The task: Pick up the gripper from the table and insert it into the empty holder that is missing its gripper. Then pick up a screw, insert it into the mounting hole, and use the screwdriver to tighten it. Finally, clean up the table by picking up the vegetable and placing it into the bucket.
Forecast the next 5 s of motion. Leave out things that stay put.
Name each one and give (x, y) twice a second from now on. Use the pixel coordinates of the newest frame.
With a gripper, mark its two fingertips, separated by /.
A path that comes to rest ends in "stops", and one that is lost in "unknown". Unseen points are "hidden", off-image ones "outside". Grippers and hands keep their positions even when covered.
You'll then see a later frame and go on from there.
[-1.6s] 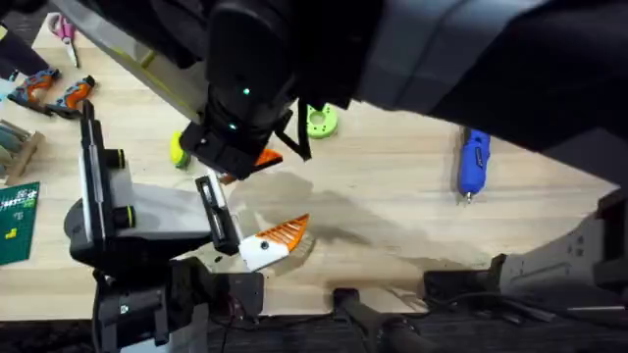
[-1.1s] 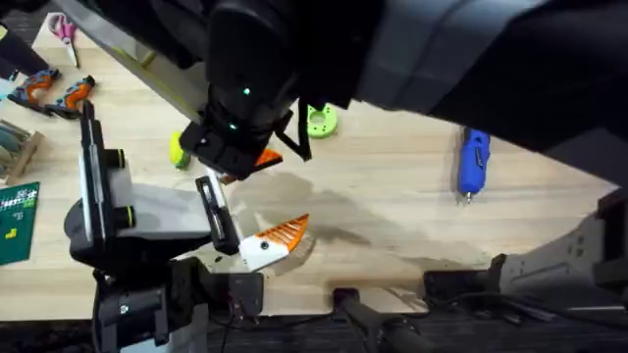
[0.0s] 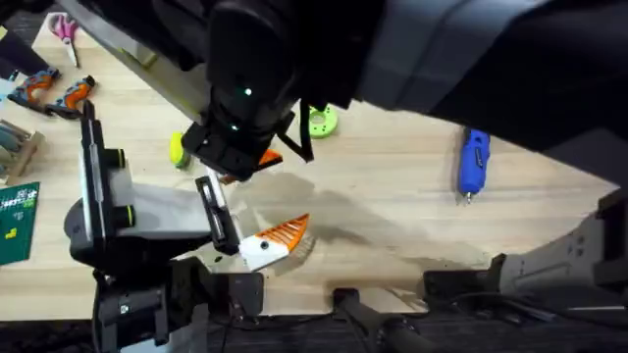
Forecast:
left gripper: (283, 159)/(308, 215) (283, 159)/(308, 215) (283, 160)/(308, 215) (284, 160)/(308, 215) (284, 160)/(308, 215) (284, 159)/(308, 215) (285, 162)/(306, 212) (289, 171)/(302, 201) (292, 180)/(297, 191) stops
right gripper: (220, 169)/(226, 171) (221, 170)/(226, 172) (221, 171)/(227, 173) (221, 173)/(232, 176) (218, 175)/(240, 179) (213, 176)/(250, 169) (221, 170)/(276, 146) (258, 143)/(318, 112) (294, 117)/(361, 79) (360, 110)/(428, 87) (434, 121)/(499, 123)

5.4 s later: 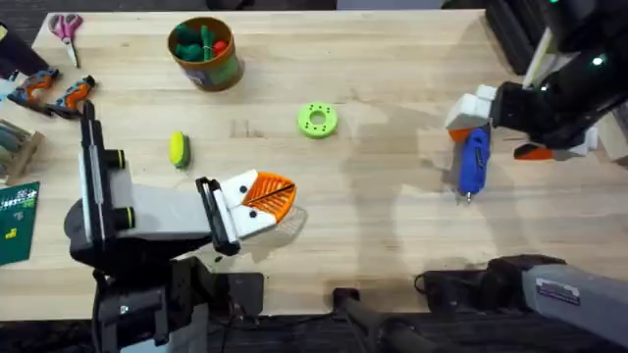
blue electric screwdriver: (474, 154) (474, 154) (474, 154) (474, 154) (474, 153) (474, 149) (487, 136) (513, 109) (458, 78) (371, 67) (306, 75)
right gripper: (455, 140)/(515, 156) (456, 130)/(508, 138) (448, 140)/(494, 149) (447, 139)/(494, 148) (450, 139)/(492, 147) (463, 136)/(489, 142) (475, 119)/(505, 127) (497, 88)/(527, 91) (446, 58)/(475, 58) (356, 51)/(382, 37) (287, 70)/(309, 37)

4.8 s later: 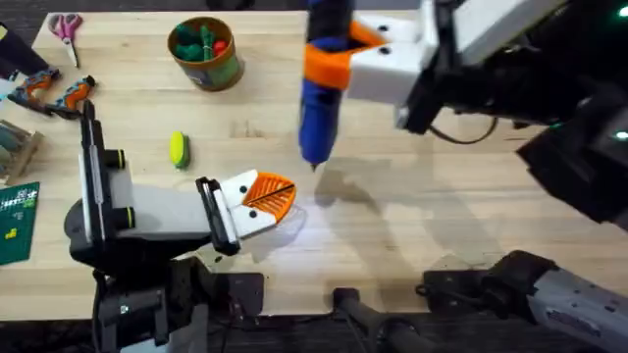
blue electric screwdriver: (325, 71) (277, 81) (229, 92) (190, 102) (190, 106) (191, 106) (195, 105) (199, 104) (209, 97) (268, 62) (322, 37)
right gripper: (306, 61)/(329, 32) (257, 83)/(280, 45) (209, 106)/(231, 58) (169, 124)/(191, 69) (169, 124)/(190, 72) (169, 124)/(191, 72) (172, 121)/(195, 71) (176, 118)/(199, 69) (186, 109)/(208, 63) (242, 68)/(264, 33) (295, 39)/(315, 14)

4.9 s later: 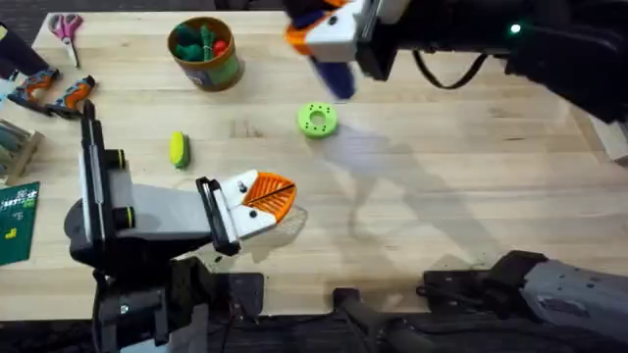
blue electric screwdriver: (316, 34) (348, 49) (381, 64) (400, 73) stops
small black screw: (243, 188) (243, 188) (243, 188) (243, 188) (243, 188) (243, 188) (243, 188) (228, 176) (203, 156) (178, 136) hidden
left gripper: (293, 183)/(295, 186) (293, 183)/(295, 186) (293, 183)/(295, 186) (293, 183)/(295, 186) (293, 183)/(295, 186) (293, 183)/(295, 186) (293, 183)/(295, 186) (278, 169)/(289, 175) (252, 145)/(279, 157) (226, 122)/(269, 138) (188, 133)/(243, 135)
right gripper: (287, 35)/(309, 10) (326, 52)/(340, 29) (365, 68)/(372, 48) (386, 84)/(390, 54) (380, 96)/(386, 41) (367, 89)/(379, 27) (381, 79)/(431, 44) (391, 77)/(458, 56) (399, 81)/(468, 65) (406, 85)/(479, 75) (406, 85)/(479, 75)

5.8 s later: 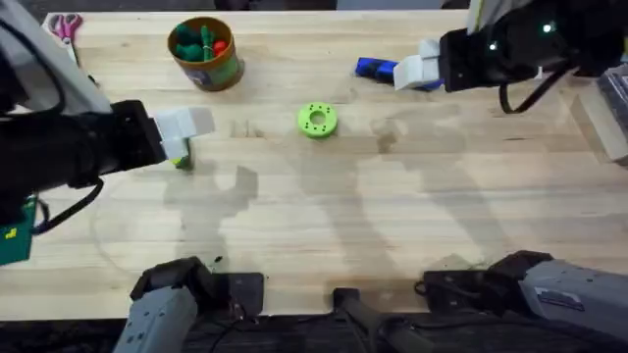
yellow and green toy corn: (180, 150) (180, 150) (180, 150) (180, 150) (180, 150) (181, 148) (168, 114) (158, 29) (179, 23) (209, 32) (223, 43)
left gripper: (128, 150)/(201, 129) (148, 158)/(202, 145) (153, 157)/(201, 146) (159, 155)/(202, 147) (167, 153)/(194, 146) (173, 150)/(188, 147) (159, 118)/(177, 113) (152, 33)/(172, 28) (172, 26)/(190, 22) (195, 36)/(217, 32) (177, 44)/(228, 35)

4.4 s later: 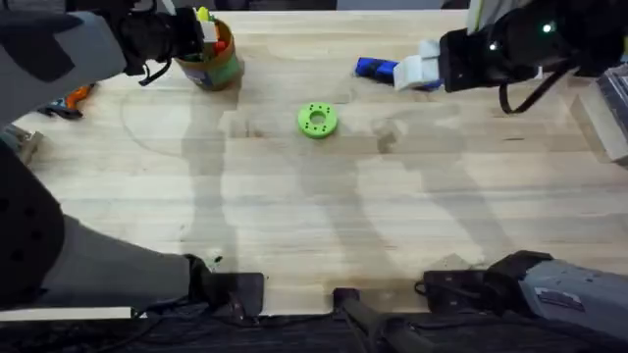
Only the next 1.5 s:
yellow and green toy corn: (206, 29) (220, 41) stops
left gripper: (199, 34)/(215, 31) (180, 42)/(226, 35) (153, 54)/(217, 44) (129, 65)/(206, 52)

